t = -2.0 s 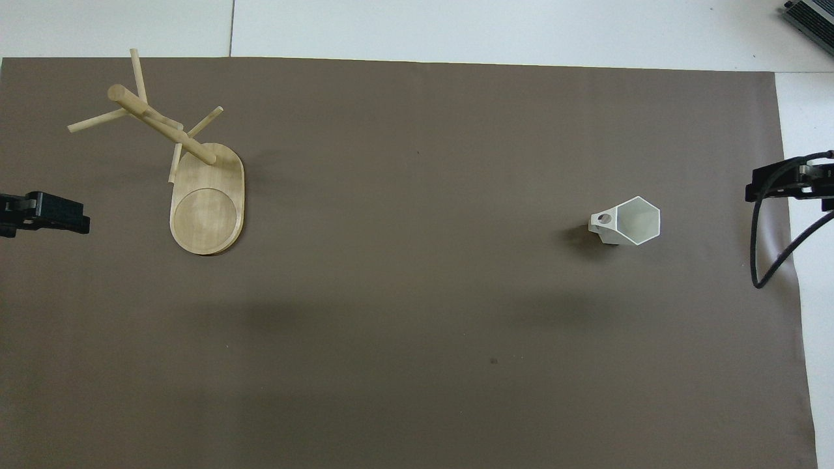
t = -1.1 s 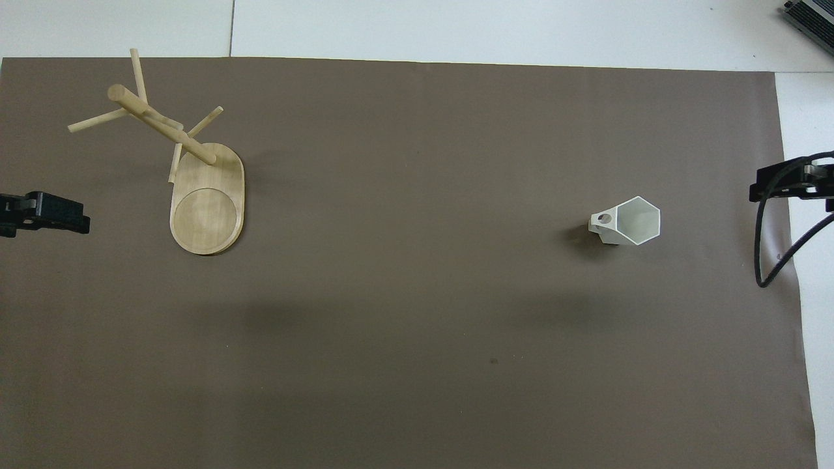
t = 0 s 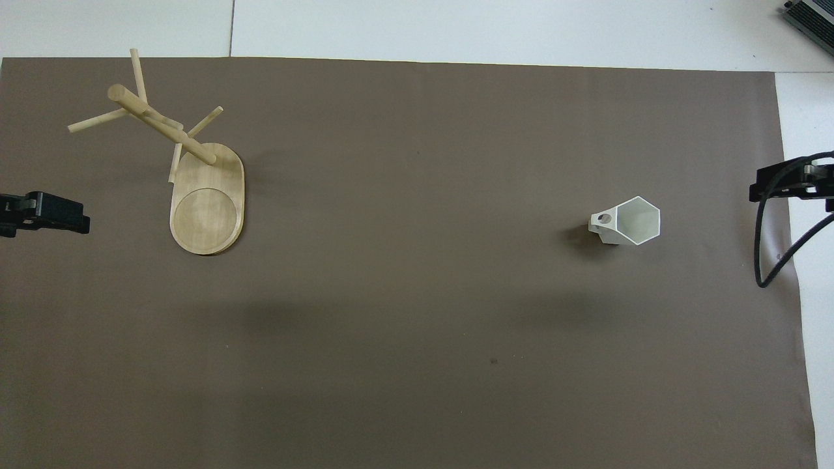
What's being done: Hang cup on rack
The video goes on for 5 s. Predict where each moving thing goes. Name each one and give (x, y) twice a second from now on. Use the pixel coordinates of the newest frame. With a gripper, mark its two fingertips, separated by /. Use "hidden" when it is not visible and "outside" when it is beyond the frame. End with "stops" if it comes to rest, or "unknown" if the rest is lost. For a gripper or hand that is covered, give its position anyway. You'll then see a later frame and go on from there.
robot's right gripper: (829, 203)/(756, 193) (833, 204)/(761, 193) outside/(763, 194) (811, 190)/(743, 183) (756, 202)/(697, 196) (720, 204)/(667, 201) (696, 217)/(646, 215) (689, 227)/(641, 227) (689, 228)/(640, 228) (685, 219)/(644, 218) (681, 219)/(646, 218)

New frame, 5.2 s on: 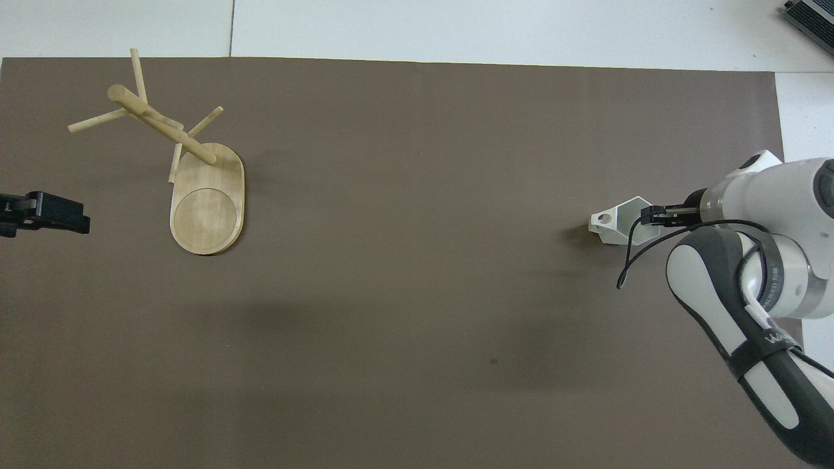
white hexagonal cup: (627, 221) (627, 221) (627, 221) (631, 212) (641, 196) (662, 182) (687, 186) (673, 189) (608, 181) (529, 176) (463, 165)
robot's left gripper: (80, 224)/(11, 228) (80, 224)/(11, 228) (80, 224)/(11, 228) (80, 224)/(11, 228) (80, 224)/(11, 228) (80, 224)/(11, 228) (80, 224)/(11, 228) (80, 224)/(11, 228) (80, 224)/(11, 228) (80, 224)/(10, 228) (95, 237)/(26, 240)
robot's right gripper: (680, 219)/(647, 218) (667, 219)/(647, 219) (656, 218)/(654, 218) (656, 215)/(655, 215) (672, 190)/(670, 190) (693, 181)/(691, 181) (729, 185)/(726, 184) (715, 189)/(712, 189) (650, 178)/(648, 178) (567, 176)/(565, 176) (504, 169)/(502, 168)

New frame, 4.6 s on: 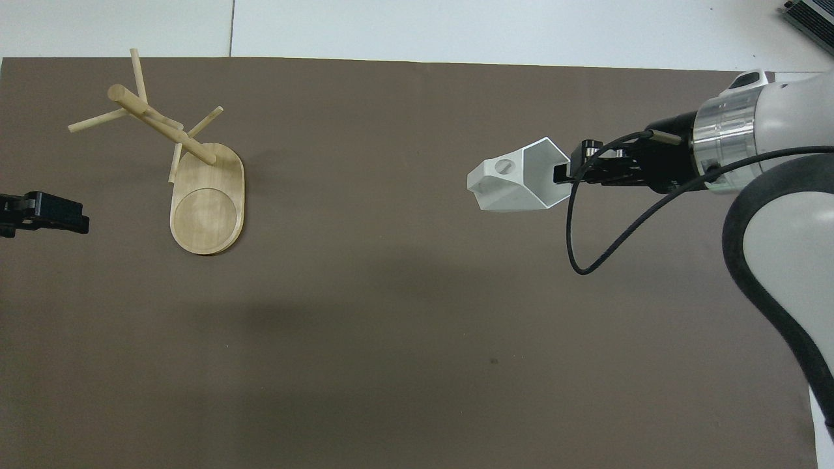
white hexagonal cup: (521, 176) (454, 164) (392, 152) (349, 141) (334, 143) (325, 162) (317, 179) (317, 179) (317, 180) (316, 184) (310, 187)
robot's left gripper: (79, 224)/(10, 228) (103, 238)/(34, 243) (189, 257)/(134, 295) (253, 245)/(221, 308) (241, 199)/(240, 267) (237, 159)/(248, 223) (267, 142)/(275, 208) (290, 153)/(294, 220) (303, 159)/(306, 225) (306, 166)/(309, 218) (305, 166)/(307, 218)
robot's right gripper: (558, 176)/(556, 176) (495, 167)/(493, 166) (432, 161)/(431, 160) (397, 155)/(395, 154) (382, 158)/(381, 157) (371, 172)/(369, 171) (366, 188)/(364, 187) stops

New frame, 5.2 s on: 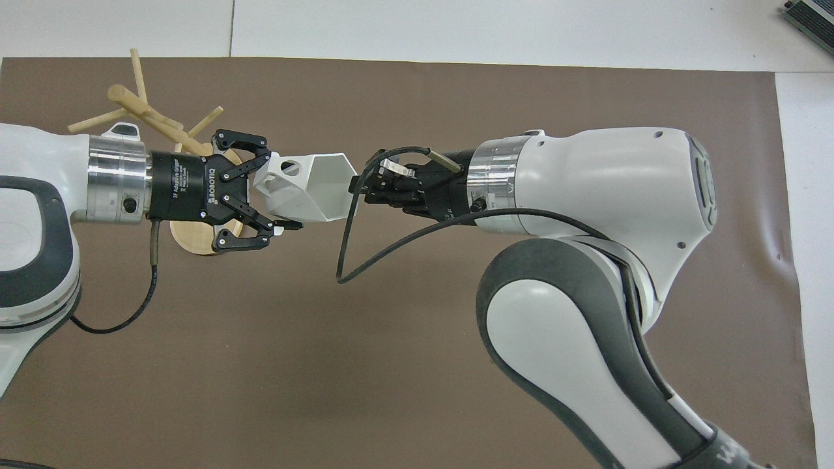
white hexagonal cup: (306, 188) (284, 187) (264, 183) (246, 168) (230, 153) (219, 142) (210, 136) (205, 136) (200, 136) (197, 138) (185, 133)
robot's left gripper: (297, 169)/(299, 220) (268, 177)/(273, 223) (245, 183)/(259, 221) (226, 172)/(249, 202) (211, 164)/(239, 189) (201, 155)/(230, 178) (193, 151)/(225, 171) (189, 151)/(222, 169) (183, 151)/(217, 167) (175, 153)/(214, 169) (150, 151)/(196, 169)
robot's right gripper: (370, 193)/(359, 187) (389, 198)/(350, 175) (436, 182)/(387, 158) (560, 165)/(512, 152) (676, 171)/(619, 166) (759, 183)/(695, 180) (813, 199)/(745, 193) outside/(769, 201) outside/(767, 206) outside/(777, 207) (831, 214)/(763, 206)

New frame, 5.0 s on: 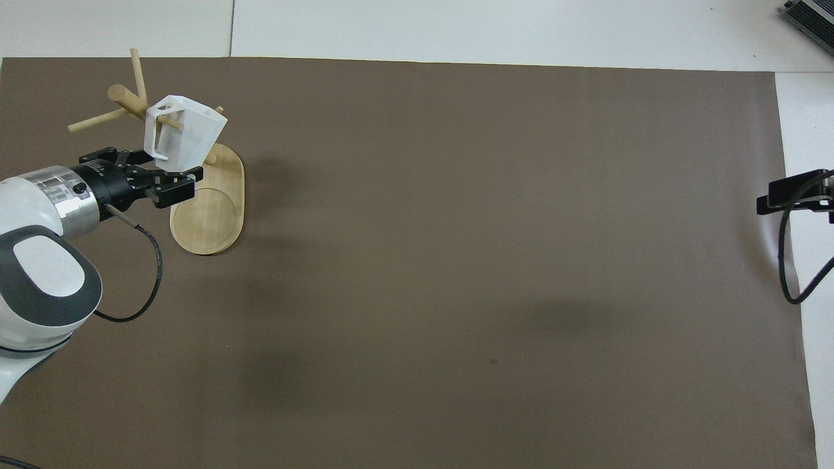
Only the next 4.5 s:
robot's left gripper: (153, 151)/(199, 169) (122, 148)/(169, 178) (95, 145)/(133, 197) (110, 148)/(107, 212) (128, 197)/(79, 238) (112, 227)/(44, 231) (54, 233)/outside (63, 214)/outside (83, 214)/(6, 212) (80, 224)/(2, 222)

